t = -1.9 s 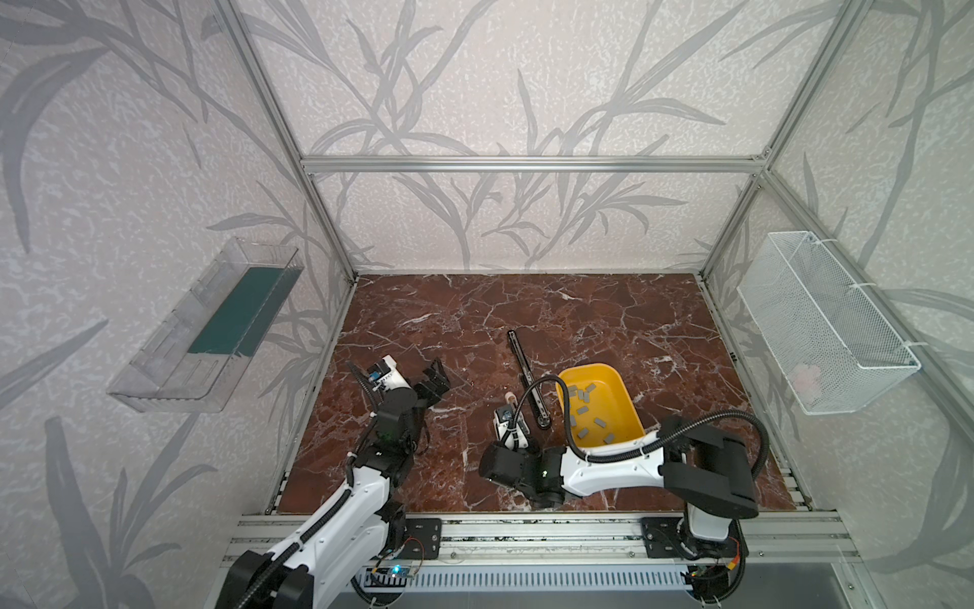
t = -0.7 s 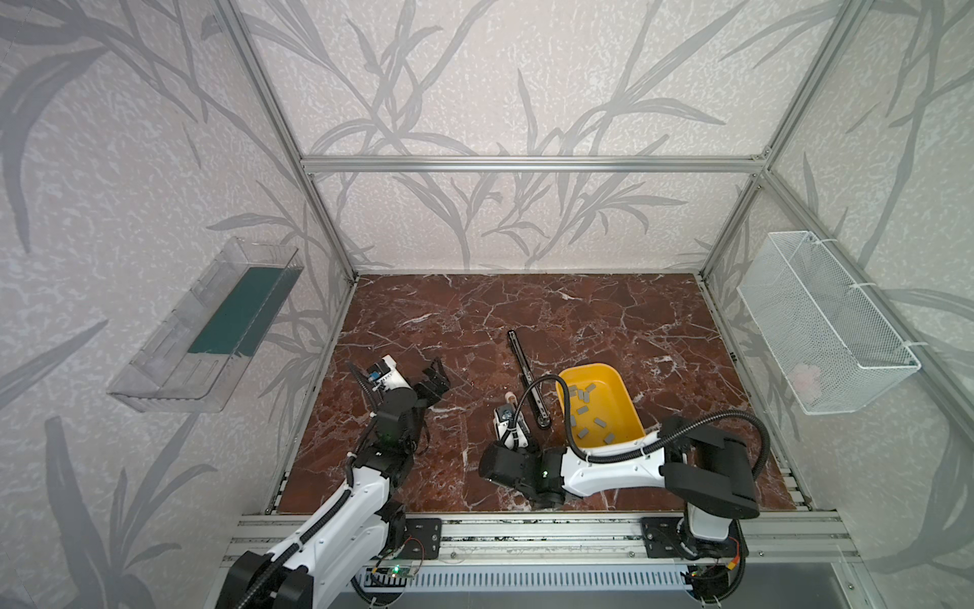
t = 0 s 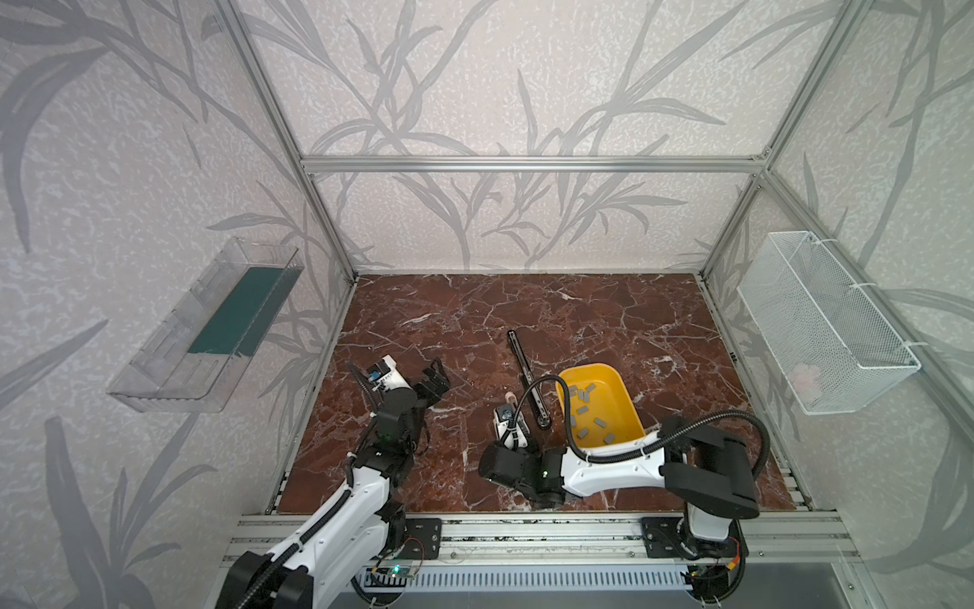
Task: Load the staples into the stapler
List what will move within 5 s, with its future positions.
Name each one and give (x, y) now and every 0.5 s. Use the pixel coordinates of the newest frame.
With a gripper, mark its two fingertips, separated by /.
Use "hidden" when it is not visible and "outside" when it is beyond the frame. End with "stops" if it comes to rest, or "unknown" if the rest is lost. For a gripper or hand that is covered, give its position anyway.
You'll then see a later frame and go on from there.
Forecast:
robot's left gripper: (408, 376)/(436, 359) (408, 376)/(436, 358) (408, 375)/(436, 358) (417, 390)/(441, 370) (400, 410)/(429, 395) stops

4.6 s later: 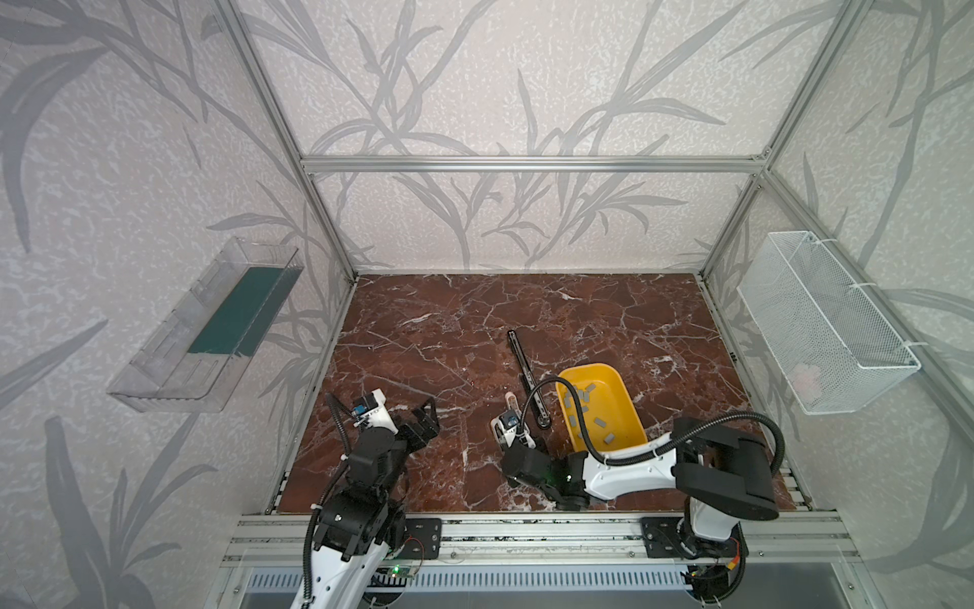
robot's left gripper: (402, 415)/(433, 401) (401, 415)/(433, 401) (402, 415)/(433, 401) (420, 388)/(446, 371) (416, 378)/(445, 365) (414, 379)/(444, 366) (429, 378)/(457, 370) (460, 372)/(490, 373) stops
robot's right gripper: (504, 446)/(507, 444) (505, 448)/(508, 446) (500, 450)/(513, 440) (530, 399)/(566, 380) (553, 385)/(590, 373) (562, 376)/(601, 366) (582, 365)/(617, 360) (582, 388)/(590, 387) stops

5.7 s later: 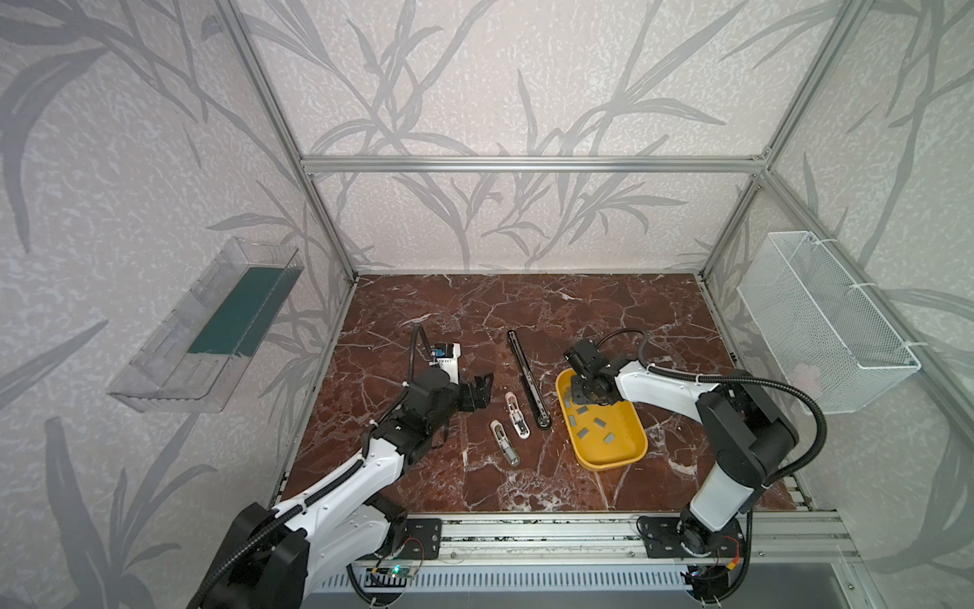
robot's right gripper: (584, 391)/(590, 391) (582, 393)/(590, 392) (583, 394)/(590, 394) (582, 393)/(589, 392) (584, 392)/(587, 392) (591, 386)/(595, 386) (571, 386)/(574, 385) (541, 410)/(544, 408) (529, 419)/(532, 417) (521, 412)/(524, 410) (516, 414)/(519, 412)

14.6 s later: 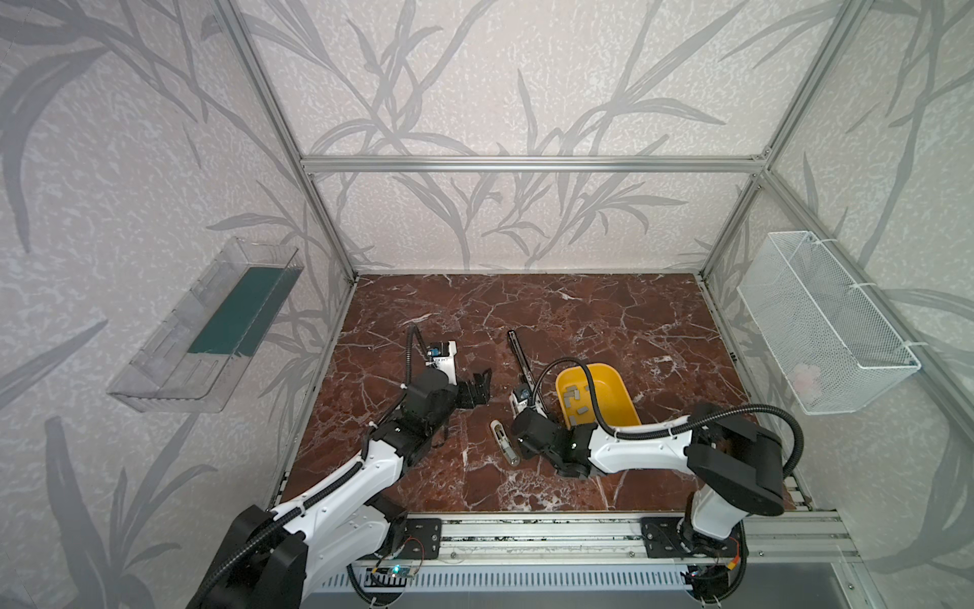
robot's right gripper: (521, 423)/(524, 421) (522, 422)/(525, 421) (522, 422)/(525, 421) (523, 424)/(526, 422) (521, 419)/(525, 418) (521, 419)/(524, 418) (520, 421)/(523, 419) (521, 422)/(524, 420) (520, 424)/(523, 422) (517, 426)/(526, 421) (544, 396)/(552, 392)

